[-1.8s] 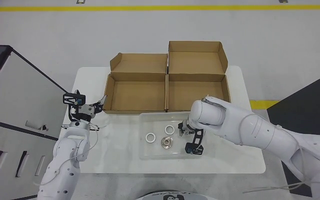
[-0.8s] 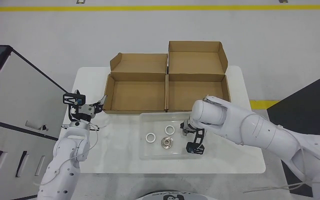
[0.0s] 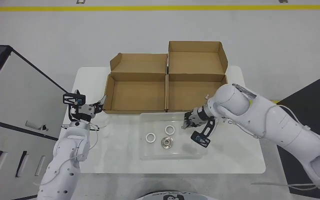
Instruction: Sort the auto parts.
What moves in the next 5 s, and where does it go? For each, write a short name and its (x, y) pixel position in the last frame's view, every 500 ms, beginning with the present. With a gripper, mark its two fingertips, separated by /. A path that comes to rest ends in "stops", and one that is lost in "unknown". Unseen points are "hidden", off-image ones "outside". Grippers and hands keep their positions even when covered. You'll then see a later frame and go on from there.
small silver bolt: (183, 127) (182, 125) (196, 115) (203, 111) (209, 107) (213, 105) (214, 104) (216, 101) (208, 101) (202, 99) (198, 97)
robot's right gripper: (180, 125)/(180, 125) (181, 123)/(180, 122) (194, 111)/(194, 111) (208, 108)/(208, 107) (212, 99)/(212, 99) (212, 99)/(212, 99) (212, 99)/(212, 99) (216, 94)/(216, 94) (207, 94)/(208, 94) (197, 94)/(197, 93) (196, 90)/(197, 89)

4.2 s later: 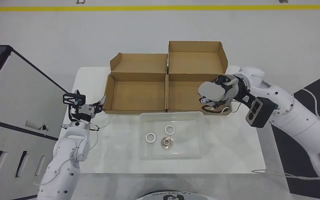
small silver bolt: (203, 101) (200, 98) (197, 96) (195, 93) (214, 75) (197, 91) (212, 96) (208, 98) (198, 99) (201, 100) (196, 97)
robot's right gripper: (202, 94)/(203, 94) (197, 91)/(197, 91) (195, 88)/(196, 88) (194, 85)/(194, 84) (214, 66)/(214, 65) (188, 89)/(188, 88) (206, 88)/(206, 87) (216, 90)/(216, 89) (189, 93)/(189, 93) (200, 91)/(200, 90) (200, 91)/(200, 90)

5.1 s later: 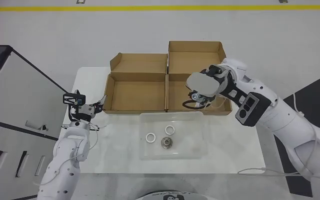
small silver bolt: (195, 96) (191, 86) (192, 80) (198, 79) hidden hidden hidden hidden hidden hidden (192, 95)
robot's right gripper: (194, 88)/(195, 87) (185, 69)/(185, 68) (190, 77)/(190, 77) (195, 78)/(195, 78) (192, 86)/(192, 86) (192, 93)/(191, 93) (194, 94)/(193, 94) (193, 97)/(193, 97) (201, 99)/(182, 86) (197, 96)/(179, 77) (188, 90)/(181, 62)

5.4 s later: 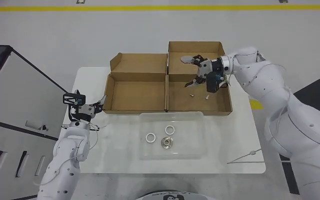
robot's left gripper: (75, 93)/(107, 97) (75, 93)/(107, 97) (75, 93)/(107, 97) (74, 93)/(107, 97) (77, 90)/(109, 96) (101, 82)/(129, 99) (119, 79)/(141, 103) (124, 82)/(144, 108) (132, 84)/(148, 113) (151, 88)/(158, 120) (156, 99)/(158, 132)
robot's right gripper: (184, 87)/(181, 55) (186, 102)/(182, 64) (206, 111)/(207, 70) (213, 110)/(219, 68) stops

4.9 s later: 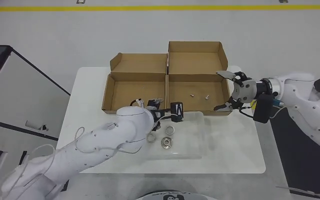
robot's left gripper: (156, 97)/(158, 129) (153, 102)/(154, 135) (150, 102)/(151, 135) (154, 107)/(154, 140) (162, 117)/(161, 149) (162, 117)/(162, 149) (164, 123)/(163, 154) (165, 133)/(164, 153) (167, 133)/(166, 152) stops

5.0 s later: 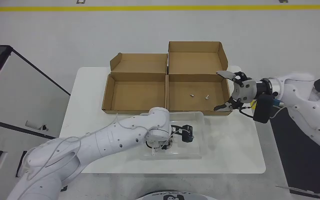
robot's left gripper: (166, 135)/(165, 150) (166, 134)/(165, 149) (166, 135)/(165, 148) (165, 136)/(165, 147) (165, 136)/(165, 145) (165, 133)/(164, 146) (165, 137)/(165, 143) (167, 134)/(167, 139) (167, 132)/(167, 138) (165, 138)/(164, 142) (165, 138)/(165, 144)

